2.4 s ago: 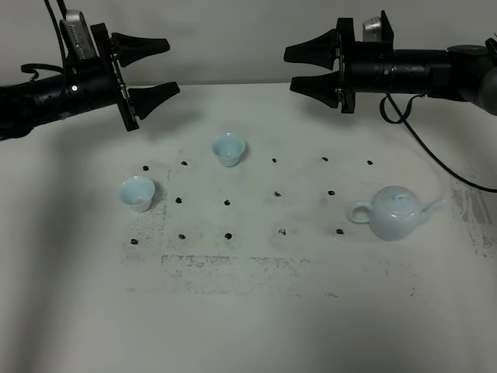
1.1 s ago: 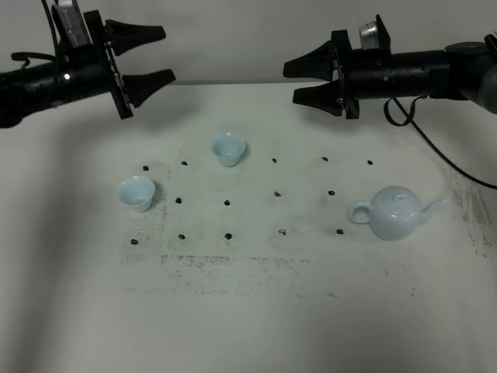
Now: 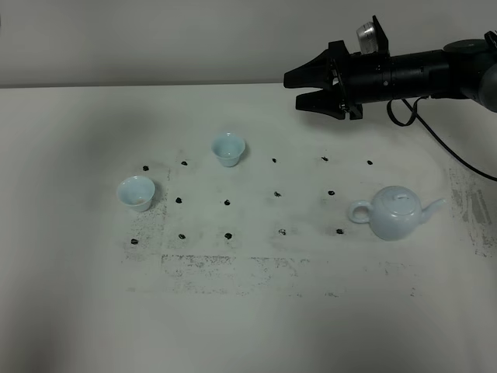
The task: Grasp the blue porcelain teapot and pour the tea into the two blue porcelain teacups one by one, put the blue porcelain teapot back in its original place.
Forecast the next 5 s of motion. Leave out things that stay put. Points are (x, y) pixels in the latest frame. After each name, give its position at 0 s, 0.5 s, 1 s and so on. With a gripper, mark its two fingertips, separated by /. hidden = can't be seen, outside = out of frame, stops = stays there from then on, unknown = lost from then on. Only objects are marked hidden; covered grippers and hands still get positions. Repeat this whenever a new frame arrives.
right gripper: (284, 80)/(296, 103) (284, 81)/(297, 103) (284, 82)/(297, 103) (284, 83)/(297, 103) (285, 87)/(298, 105) (316, 68)/(340, 74) (349, 78)/(371, 77) (330, 111)/(353, 108) (346, 151)/(368, 146) (332, 185)/(355, 177) (332, 197)/(354, 188)

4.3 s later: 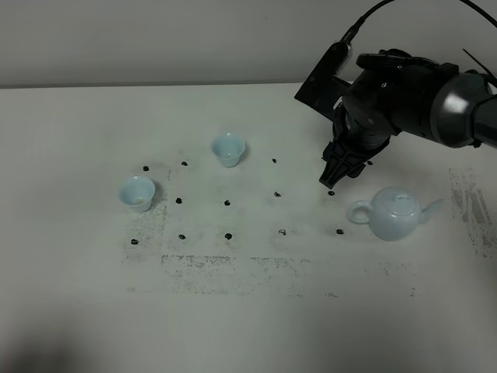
right gripper: (332, 180)/(355, 173) (332, 192)/(354, 184) (331, 205)/(353, 195) (331, 216)/(352, 206) (331, 225)/(352, 216) (331, 235)/(352, 226) (327, 239)/(349, 229) (319, 235)/(341, 222) (310, 231)/(334, 216) (307, 233)/(331, 216) (303, 236)/(329, 219)

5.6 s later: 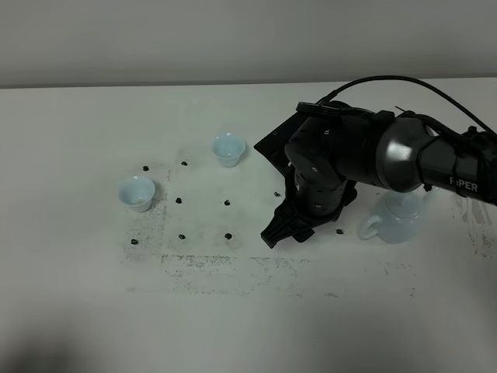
right gripper: (300, 240)/(326, 221) (328, 236)/(355, 217) (338, 244)/(366, 223) (345, 255)/(376, 233) (348, 265)/(381, 243) (349, 267)/(382, 244) (348, 267)/(382, 245) (334, 258)/(371, 242) (324, 252)/(363, 240) (338, 255)/(376, 245) (351, 259)/(389, 249)

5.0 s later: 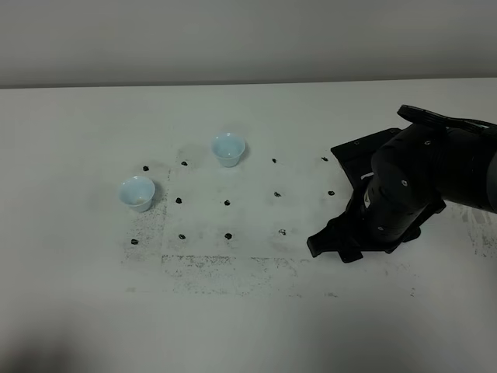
right gripper: (352, 260)/(390, 249) (363, 262)/(401, 253) (342, 249)/(382, 238) (343, 258)/(380, 244) (348, 265)/(383, 250) (363, 267)/(399, 253) (373, 269)/(408, 256) (387, 271)/(422, 257) (397, 271)/(431, 257) (406, 261)/(443, 249) (429, 259)/(469, 249)

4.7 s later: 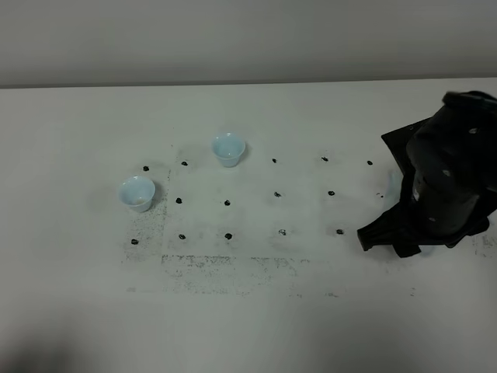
right gripper: (410, 254)/(450, 245) (440, 261)/(480, 251) (434, 256)/(473, 243) (423, 256)/(459, 242) (418, 254)/(452, 241) stops

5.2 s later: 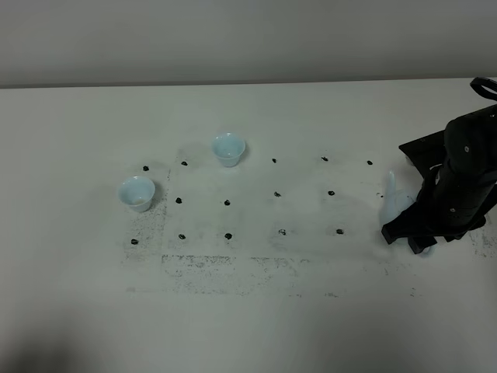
blue porcelain teapot: (407, 216) (408, 215) (409, 212) (409, 212) (411, 198) (399, 176) (361, 156) (321, 137) (282, 118) (275, 121) (270, 125)
right gripper: (419, 250)/(450, 239) (422, 250)/(445, 242) (427, 249)/(435, 246) (427, 249)/(435, 246) (428, 237)/(436, 233) (417, 215)/(424, 211) (382, 186)/(389, 181) (347, 157)/(352, 151) (312, 128)/(315, 121) (305, 128)/(308, 121) (300, 129)/(303, 122)

